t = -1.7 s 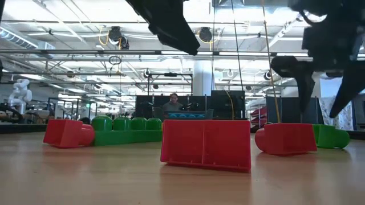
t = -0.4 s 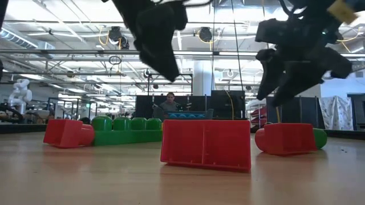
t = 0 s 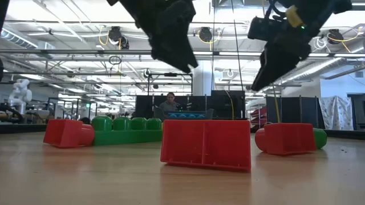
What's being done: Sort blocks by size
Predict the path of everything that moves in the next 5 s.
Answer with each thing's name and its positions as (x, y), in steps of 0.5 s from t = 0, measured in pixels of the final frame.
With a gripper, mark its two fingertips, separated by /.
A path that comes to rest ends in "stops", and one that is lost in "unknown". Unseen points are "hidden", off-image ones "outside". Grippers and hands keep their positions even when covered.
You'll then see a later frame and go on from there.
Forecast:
medium green block: hidden hidden hidden hidden hidden hidden hidden hidden (149, 116) (111, 73) (24, 51)
robot's left gripper: (191, 71)/(198, 65) (196, 60)/(204, 61) (202, 51)/(213, 48) (174, 78)/(178, 76) (157, 99)/(160, 98) (159, 103)/(158, 104) (158, 124)/(151, 127) (156, 135)/(152, 137) (151, 125)/(149, 125) (110, 80)/(109, 77) (25, 61)/(13, 53)
robot's right gripper: (253, 88)/(252, 88) (255, 61)/(259, 69) (291, 86)/(292, 88) (264, 101)/(270, 105) (268, 102)/(270, 104) (268, 102)/(270, 104) (268, 102)/(269, 104) (264, 104)/(265, 105) (263, 104)/(265, 105) (258, 101)/(260, 102) (250, 99)/(253, 100)

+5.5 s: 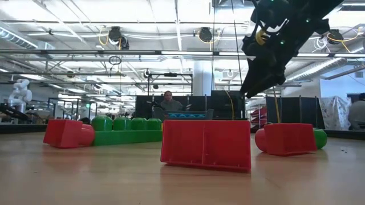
small red one-stud block: (68, 133) (68, 133) (68, 133) (68, 133) (68, 133) (68, 133) (70, 133) (78, 128) (61, 97) (34, 64) hidden
robot's left gripper: outside outside outside (23, 74)/outside (97, 79)/(64, 74) (95, 119)/(53, 123) (83, 138)/(46, 144) (81, 140)/(55, 145) (74, 105)/(53, 104) outside outside
robot's right gripper: (241, 93)/(247, 96) (240, 92)/(247, 96) (241, 90)/(247, 96) (241, 91)/(247, 95) (244, 93)/(250, 97) (249, 102)/(254, 105) (249, 106)/(254, 108) stops

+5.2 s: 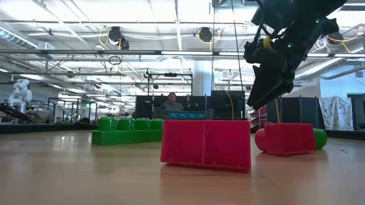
medium red block: hidden hidden hidden hidden hidden hidden hidden hidden (106, 124) (63, 85) (15, 55)
robot's left gripper: outside outside outside (26, 66)/(6, 55) (97, 74)/(86, 68) (127, 105)/(116, 106) (135, 126)/(122, 130) (134, 136)/(121, 141) (112, 128)/(102, 130) (70, 97)/(58, 94) (2, 68)/outside
robot's right gripper: (249, 105)/(254, 108) (248, 105)/(254, 108) (248, 105)/(254, 108) (250, 105)/(254, 108) (254, 108)/(258, 110) (255, 109)/(259, 111) (256, 109)/(259, 111) (256, 109)/(259, 111) (255, 109)/(259, 111) (246, 102)/(250, 106) (246, 103)/(250, 106)

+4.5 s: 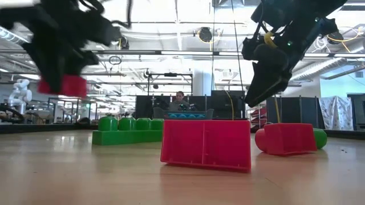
long green four-stud block: (130, 132) (130, 132) (130, 132) (130, 132) (130, 132) (130, 132) (130, 132) (130, 132) (130, 132) (118, 132) (106, 132)
medium red block: (63, 85) (15, 55) hidden hidden hidden hidden hidden hidden hidden hidden hidden
yellow block: hidden hidden hidden hidden hidden hidden hidden hidden hidden (161, 131) (152, 131)
robot's left gripper: (70, 97)/(58, 94) (2, 68)/outside outside outside (47, 78)/(26, 74) (126, 77)/(122, 74) (157, 96)/(164, 95) (176, 110)/(186, 109) (183, 124)/(194, 124) (178, 119)/(180, 123) (188, 104)/(184, 107)
robot's right gripper: (246, 102)/(250, 106) (246, 103)/(250, 106) (246, 102)/(250, 106) (244, 101)/(250, 106) (243, 100)/(247, 104) (262, 111)/(266, 112) stops

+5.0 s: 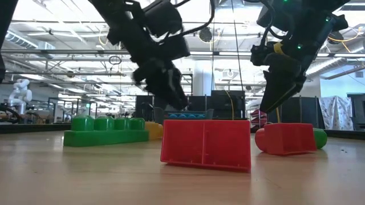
long green four-stud block: (106, 132) (106, 132) (106, 132) (103, 132) (99, 132) stops
yellow block: (152, 131) (152, 131) (151, 131) (146, 131) (137, 131) (134, 131) stops
medium red block: hidden hidden hidden (169, 131) (145, 119) (98, 83) (56, 51) hidden hidden hidden hidden
robot's left gripper: (187, 105)/(182, 109) (167, 110)/(189, 103) (164, 137)/(189, 130) (160, 139)/(171, 139) (161, 127)/(169, 127) (132, 93)/(138, 92) (49, 58)/(45, 54) outside outside outside outside
robot's right gripper: (262, 111)/(266, 112) (262, 111)/(267, 112) (265, 113)/(269, 113) (265, 113)/(269, 114) (263, 111)/(267, 113) (232, 107)/(235, 108) (230, 112)/(232, 111) (230, 112)/(232, 111) (228, 111)/(230, 112) (250, 119)/(248, 121) (286, 97)/(276, 98)

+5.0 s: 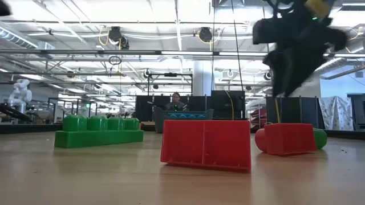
small yellow block: hidden hidden hidden hidden (291, 79) (350, 63) hidden hidden hidden hidden hidden
robot's left gripper: outside (59, 49)/(47, 41) (96, 75)/(91, 73) (123, 78)/(121, 75) (146, 79)/(147, 76) (154, 89)/(155, 87) (158, 91)/(161, 89) (159, 91)/(163, 89) (159, 91)/(163, 89) (159, 92)/(162, 90) (155, 96)/(158, 94)
robot's right gripper: (280, 97)/(271, 96) (232, 112)/(228, 110) (238, 137)/(234, 133) (237, 123)/(235, 122) (303, 82)/(299, 85) outside outside outside (361, 58)/(352, 72) (263, 85)/(256, 89) (218, 109)/(209, 105)

